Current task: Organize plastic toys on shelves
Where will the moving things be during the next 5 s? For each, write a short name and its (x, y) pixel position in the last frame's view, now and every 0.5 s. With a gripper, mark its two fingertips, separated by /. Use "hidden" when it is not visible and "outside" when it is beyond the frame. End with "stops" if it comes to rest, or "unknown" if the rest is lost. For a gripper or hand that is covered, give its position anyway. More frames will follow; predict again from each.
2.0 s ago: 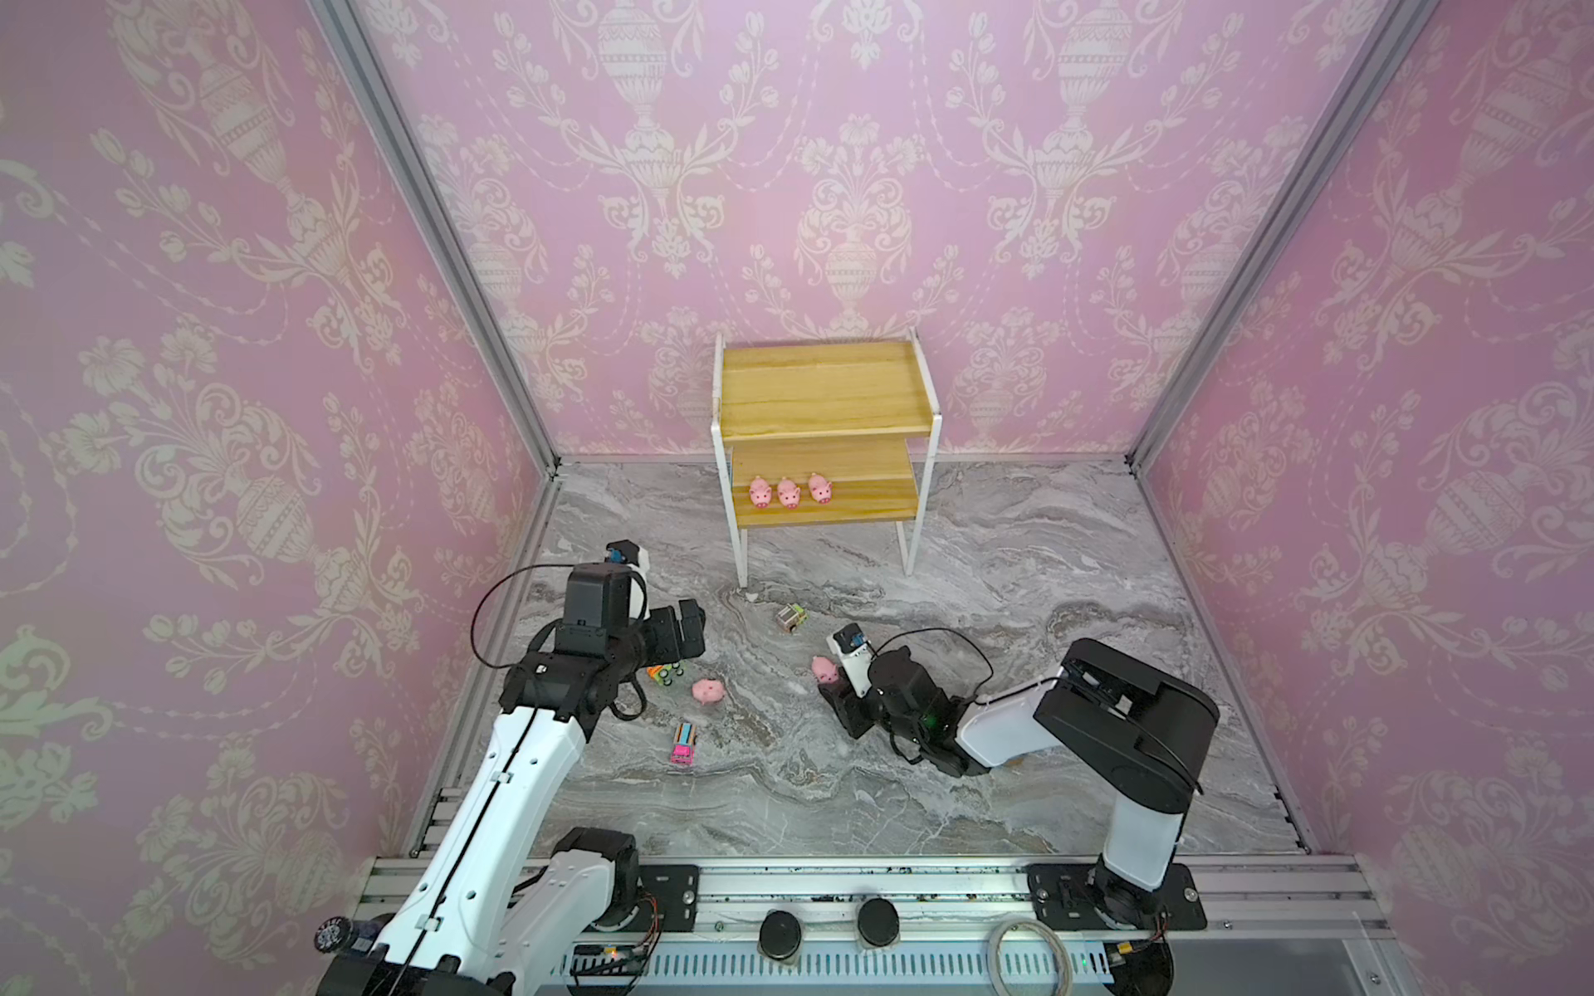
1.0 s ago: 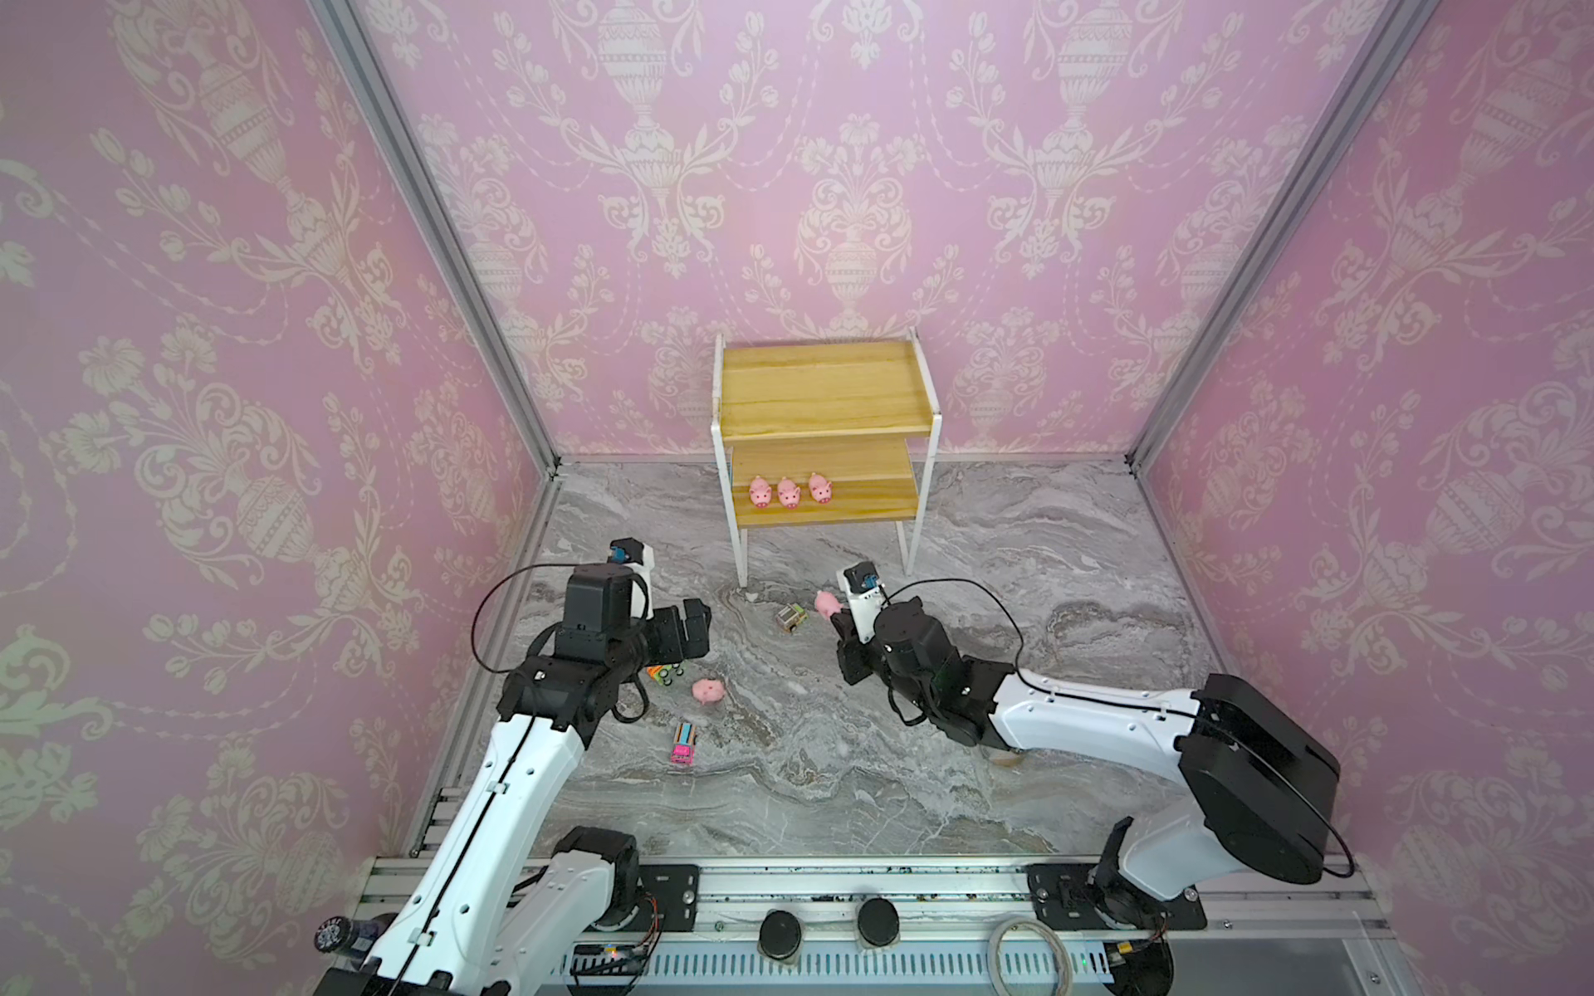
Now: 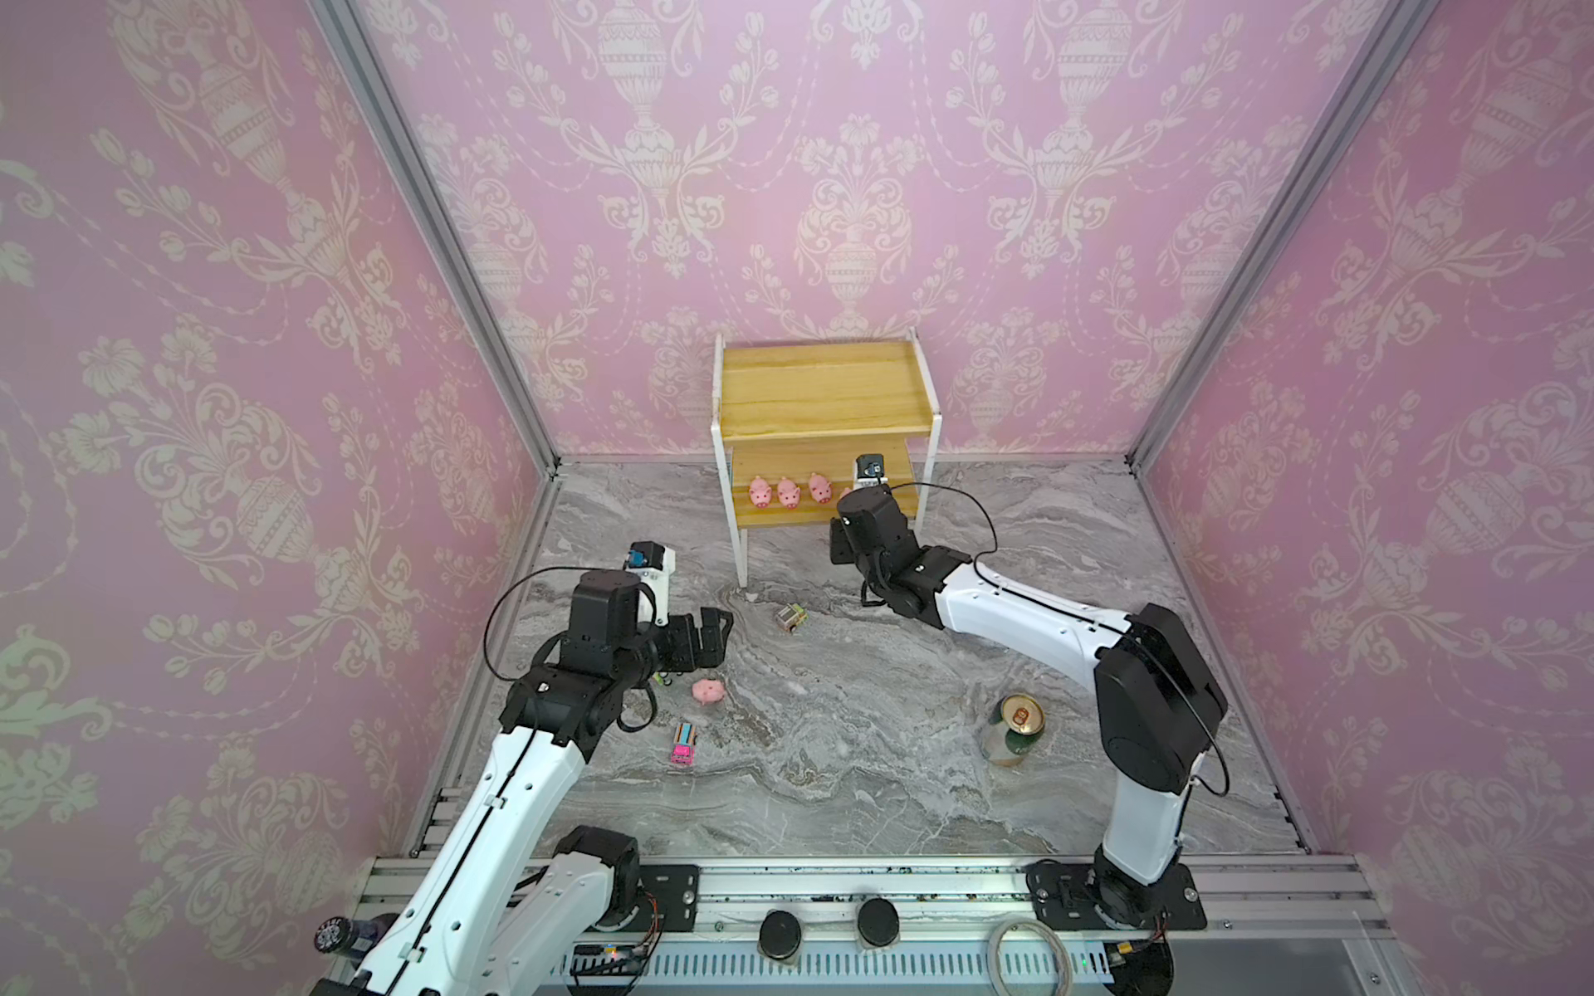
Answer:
pink toy pig: (707, 690) (707, 690) (707, 690) (707, 690) (707, 690) hidden hidden hidden (807, 690) (816, 691) (824, 692)
robot's left gripper: (669, 620)/(731, 619) (669, 620)/(731, 619) (669, 620)/(731, 619) (654, 626)/(719, 622) (600, 635)/(667, 615) (573, 651)/(639, 622) (571, 656)/(637, 625) (574, 656)/(639, 624) (584, 653)/(648, 622) stops
robot's right gripper: (850, 513)/(856, 512) (850, 505)/(855, 505) (842, 496)/(869, 497) (836, 551)/(885, 542) (751, 689)/(786, 655) (714, 721)/(738, 681) (698, 704)/(718, 672) (737, 685)/(740, 681) (793, 689)/(798, 687) (826, 686)/(850, 683) (845, 688)/(877, 674)

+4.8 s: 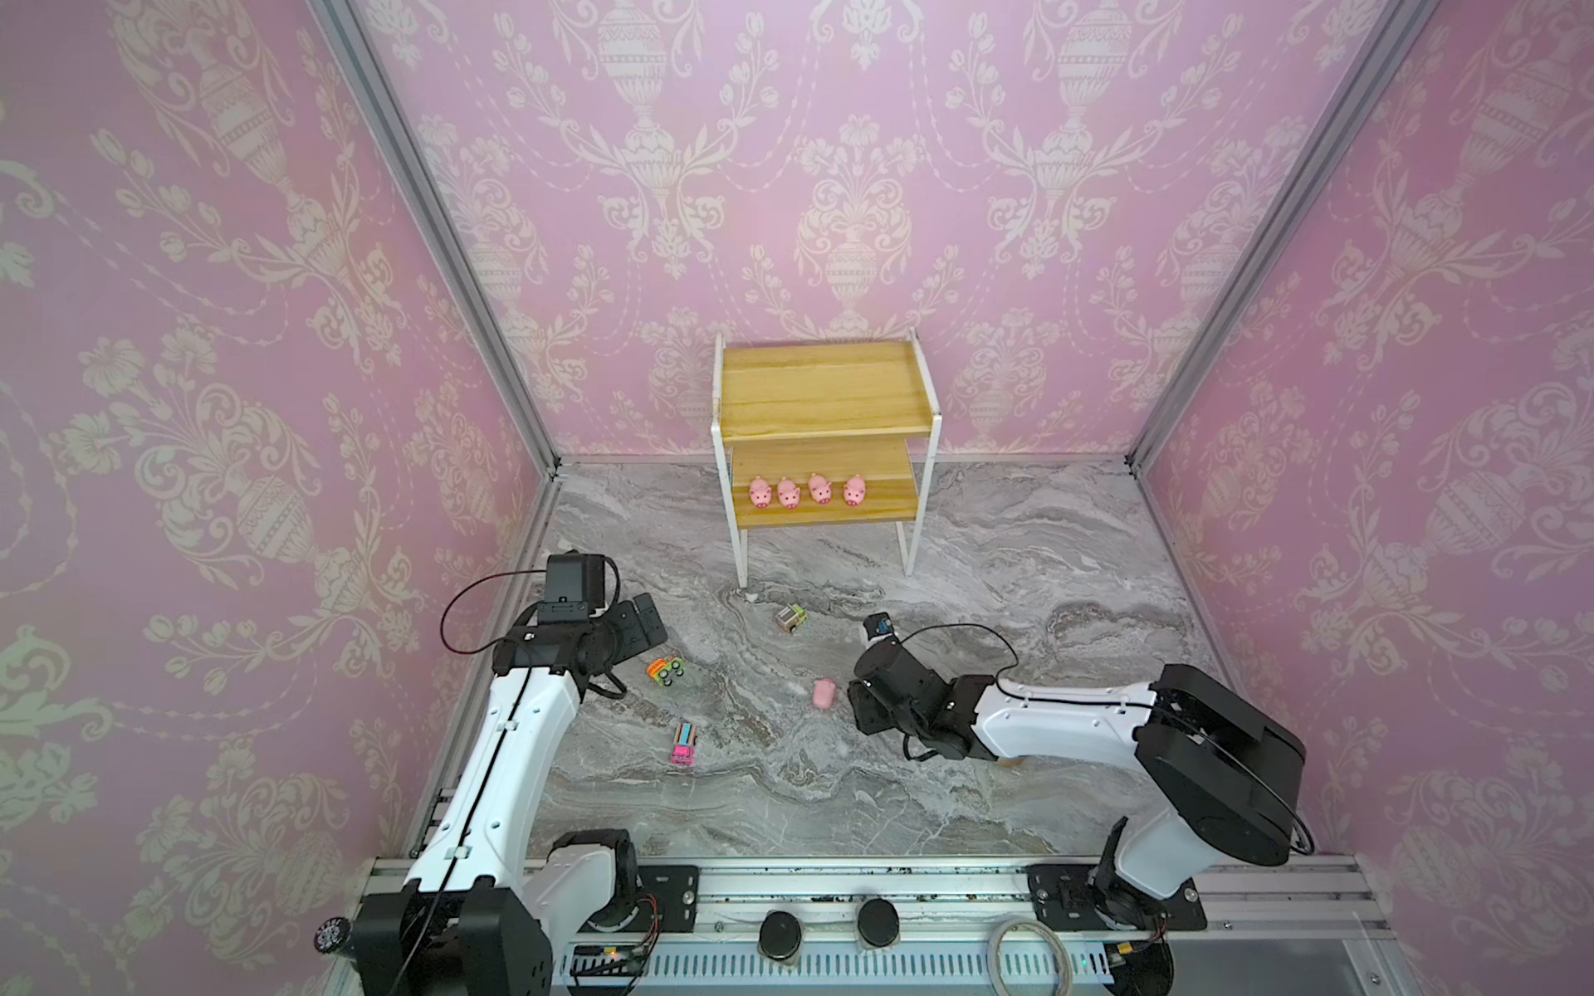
pink toy pig: (824, 692) (824, 692) hidden hidden hidden hidden (824, 676) (823, 676) (822, 675) (827, 652) (845, 599)
robot's left gripper: (589, 650)/(653, 621) (593, 648)/(658, 620) (595, 647)/(659, 619) (596, 644)/(660, 617) (597, 644)/(662, 617) (598, 643)/(663, 617) (605, 635)/(670, 612) (611, 631)/(677, 611) (612, 630)/(677, 611) (612, 630)/(677, 611) (627, 626)/(691, 610)
robot's right gripper: (849, 693)/(880, 684) (846, 699)/(876, 683) (828, 714)/(855, 694) (816, 701)/(845, 680) (805, 679)/(838, 656) (803, 666)/(839, 643) (820, 695)/(853, 668) (819, 703)/(845, 681) (824, 692)/(835, 682) (828, 669)/(831, 666) (852, 609)/(856, 607)

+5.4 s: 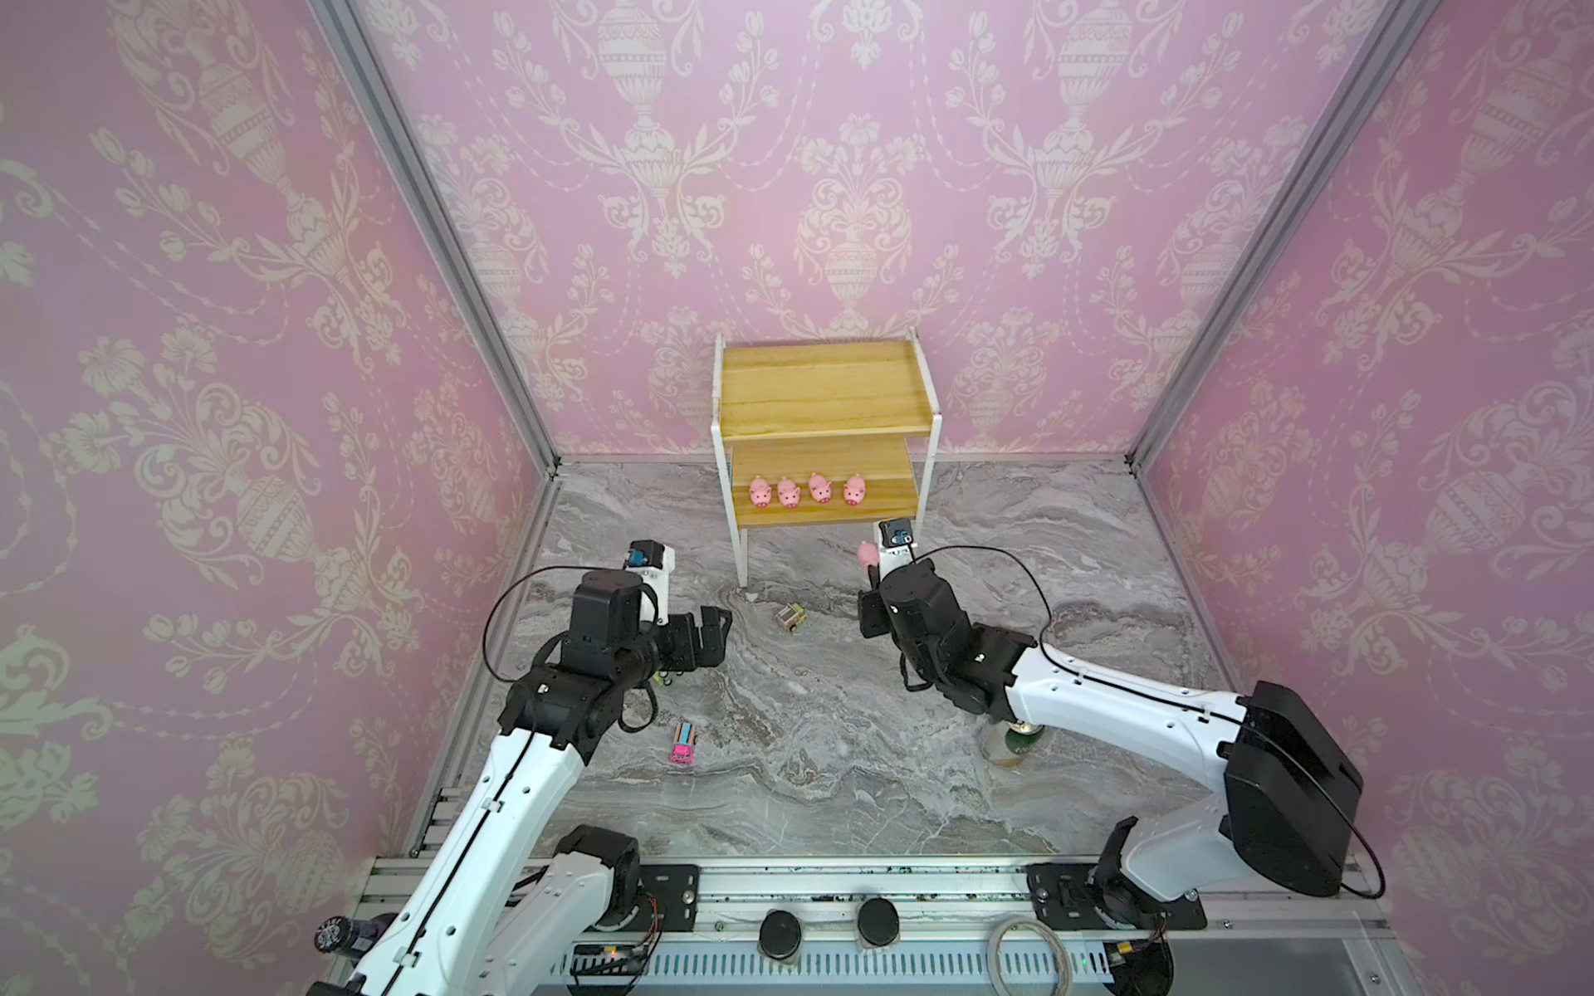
pink toy pig: (867, 553) (882, 538) (882, 515) hidden hidden hidden hidden hidden (882, 483) stops
robot's left gripper: (666, 618)/(730, 618) (718, 594)/(779, 612) (735, 583)/(794, 610) (730, 583)/(789, 609) (727, 582)/(787, 607) (727, 584)/(787, 610) (727, 584)/(787, 610) (727, 584)/(787, 610) (726, 584)/(787, 610) (713, 587)/(776, 606) (663, 603)/(731, 605)
robot's right gripper: (870, 569)/(874, 568) (881, 555)/(887, 555) (881, 532)/(887, 531) (873, 512)/(878, 512) (881, 505)/(887, 506) (879, 497)/(886, 498) (878, 491)/(886, 492) (874, 493)/(905, 499) (886, 514)/(921, 520) (885, 581)/(914, 581) (810, 661)/(839, 645)

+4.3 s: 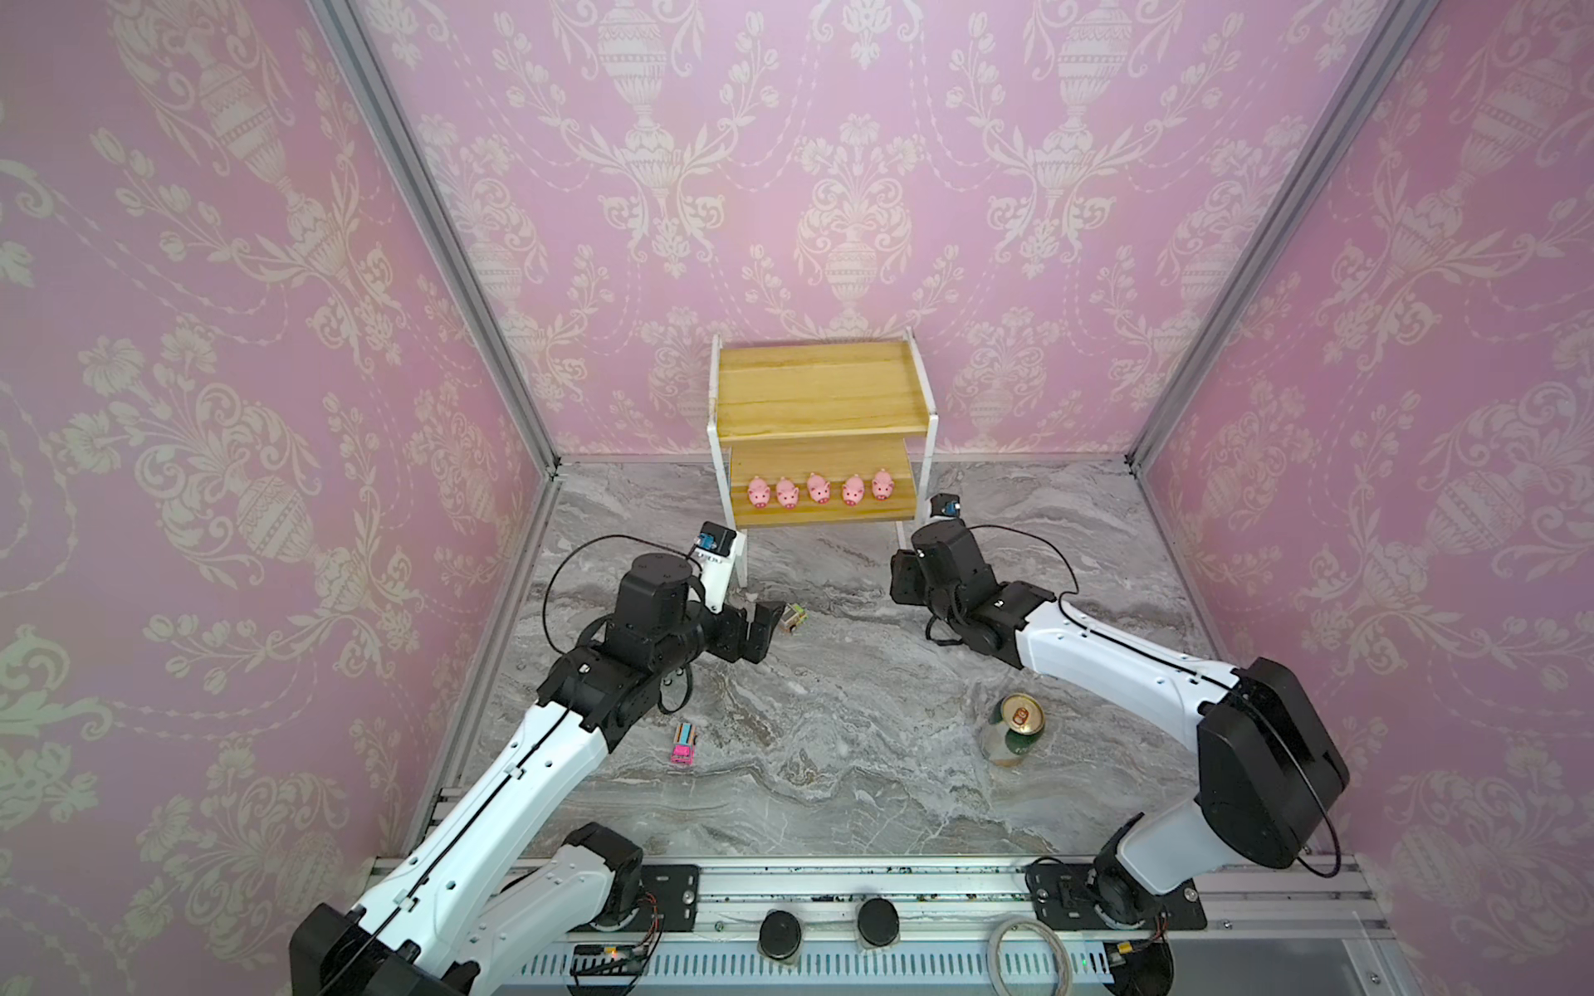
pink and teal toy truck: (682, 740) (682, 740) (682, 740) (682, 740) (683, 740) hidden hidden (705, 715) stops
robot's left gripper: (722, 583)/(783, 607) (686, 592)/(753, 602) (630, 642)/(699, 630) (636, 712)/(696, 678) (655, 750)/(703, 703) (693, 742)/(734, 693) (705, 735)/(749, 689) (681, 652)/(739, 622) (628, 597)/(696, 582) (631, 586)/(699, 572) (632, 582)/(699, 568)
robot's right gripper: (893, 559)/(923, 562) (845, 625)/(873, 617) (774, 667)/(801, 640) (791, 682)/(819, 655) (811, 671)/(842, 647) (827, 666)/(859, 645) (813, 688)/(840, 663) (775, 712)/(797, 683) (726, 727)/(744, 697) (700, 730)/(716, 699) (690, 722)/(702, 699)

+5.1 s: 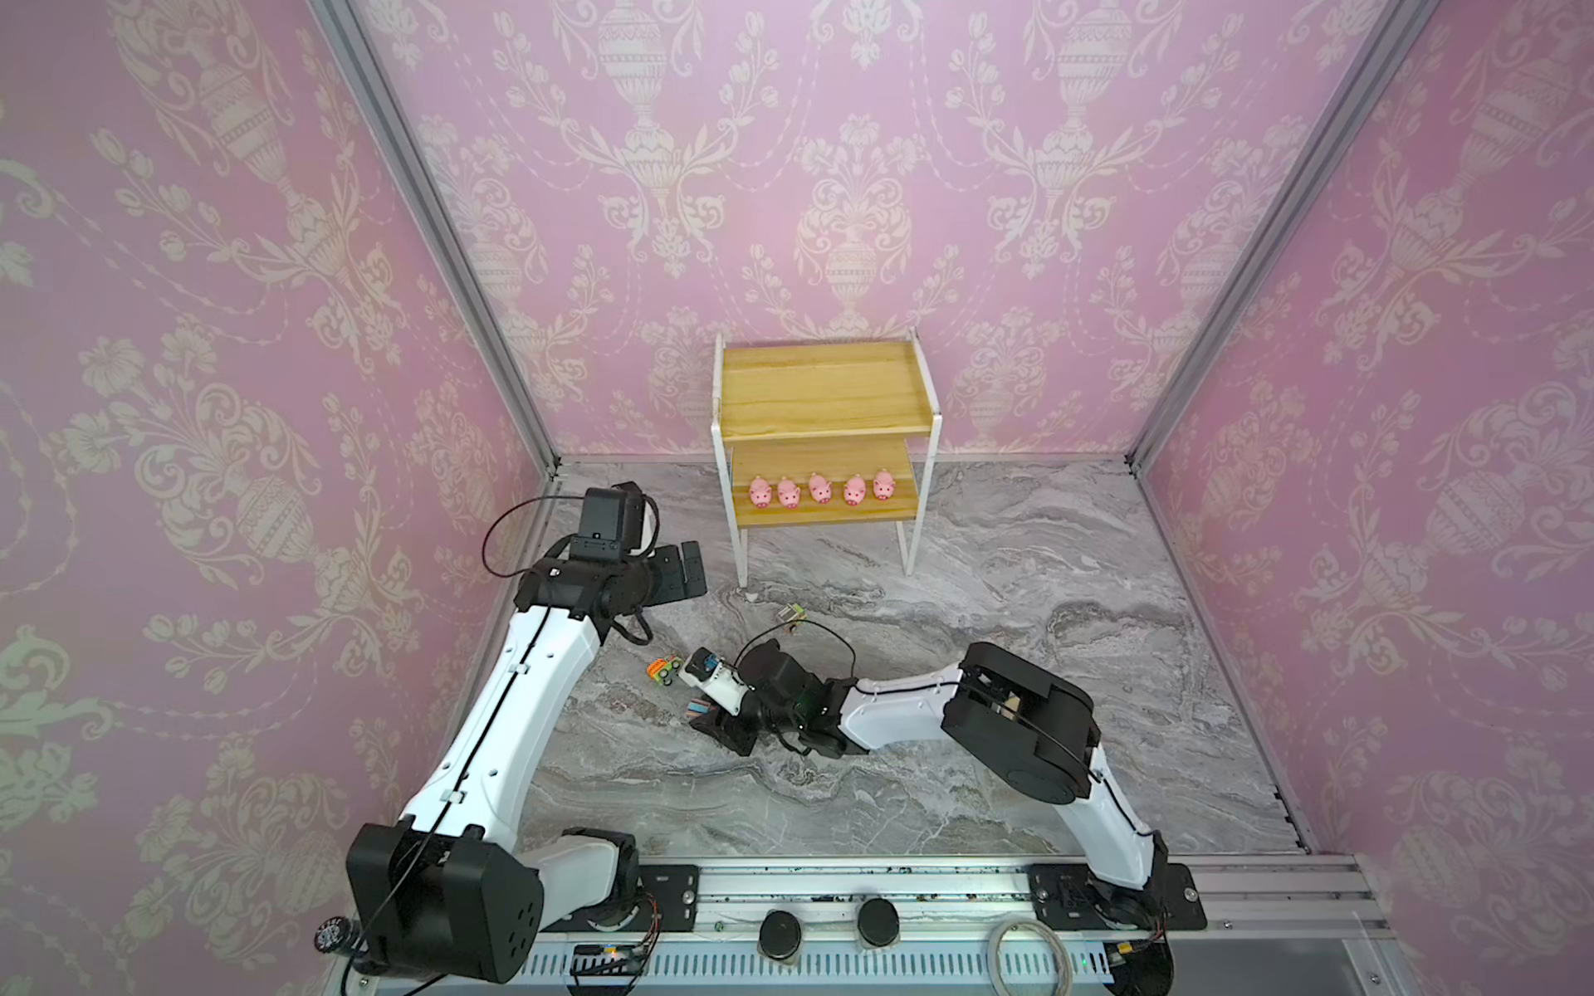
pink and teal toy truck: (705, 715) (709, 681) (731, 625) (832, 457) hidden hidden hidden hidden (894, 391) stops
robot's left gripper: (632, 582)/(699, 568) (632, 579)/(699, 565) (624, 526)/(694, 511) (655, 498)/(723, 493) (706, 517)/(771, 528) (721, 524)/(784, 539) (722, 526)/(785, 540) (723, 525)/(785, 539) (708, 529)/(773, 540) (636, 592)/(702, 576) (644, 647)/(704, 622)
robot's right gripper: (691, 724)/(703, 702) (693, 722)/(701, 707) (710, 643)/(721, 627) (820, 457)/(837, 448) (854, 395)/(872, 392) (879, 379)/(897, 377) (886, 381)/(903, 379) (879, 377)/(912, 374) (896, 349)/(948, 344) (842, 567)/(885, 533) (796, 679)/(823, 640)

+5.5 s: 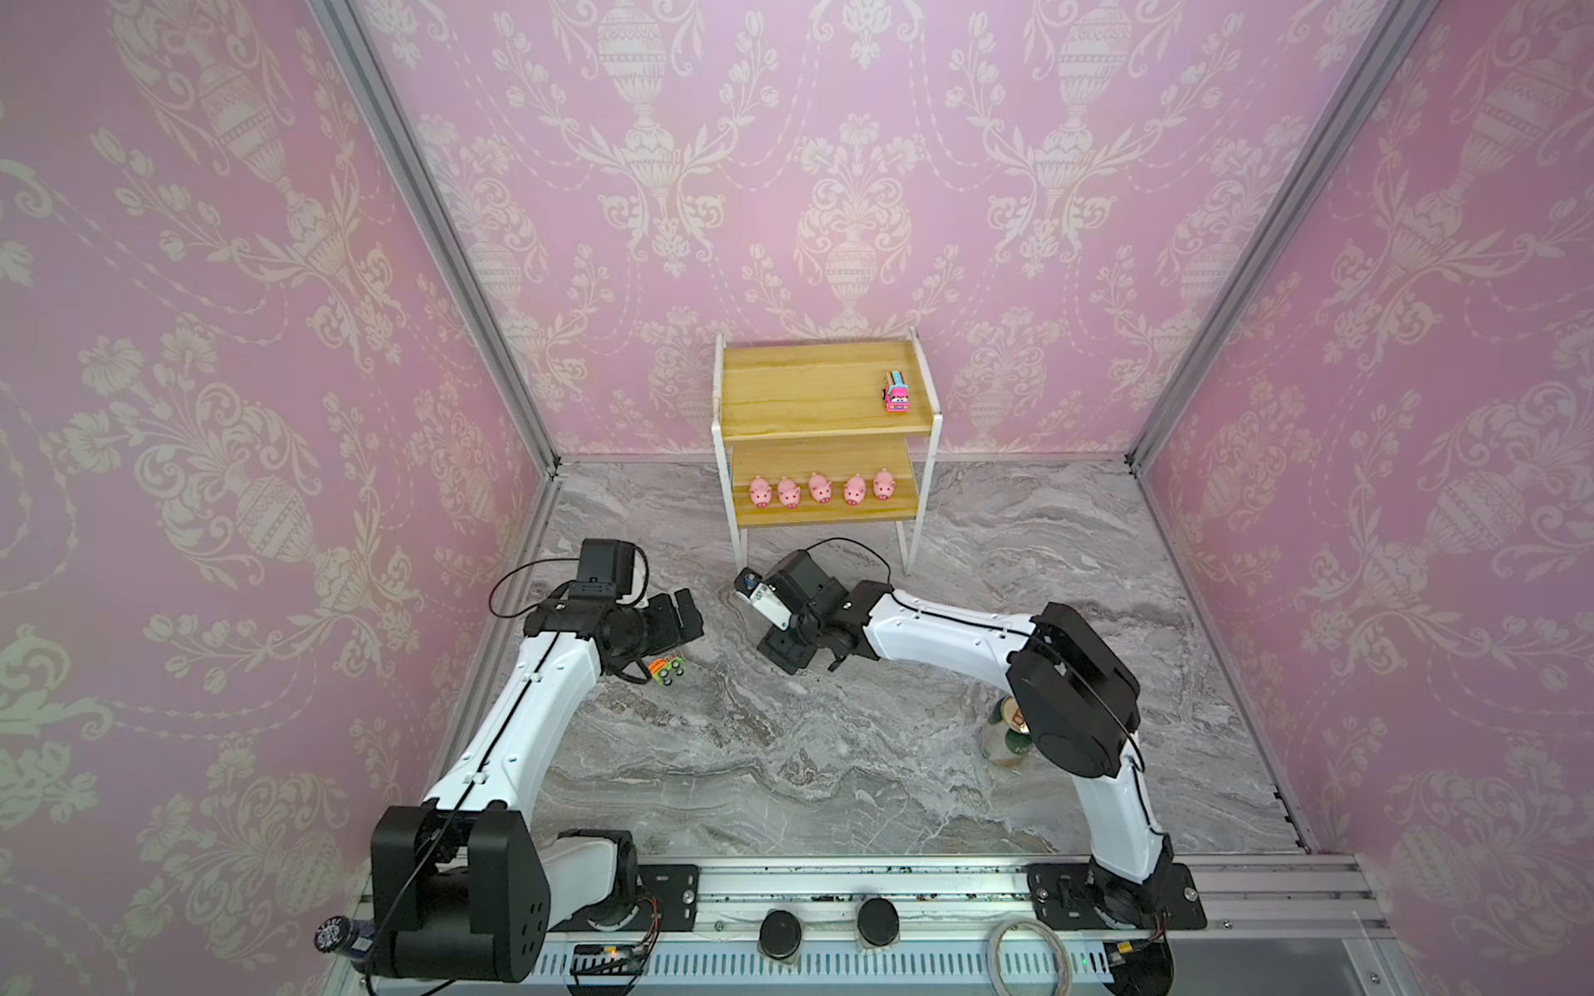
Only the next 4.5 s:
robot's right gripper: (768, 648)/(796, 606) (769, 627)/(800, 590) (776, 620)/(803, 592) (784, 624)/(802, 607) (819, 672)/(840, 655) (791, 711)/(818, 702) (767, 740)/(812, 704) (764, 734)/(804, 690) (768, 717)/(819, 679) (768, 661)/(825, 652)

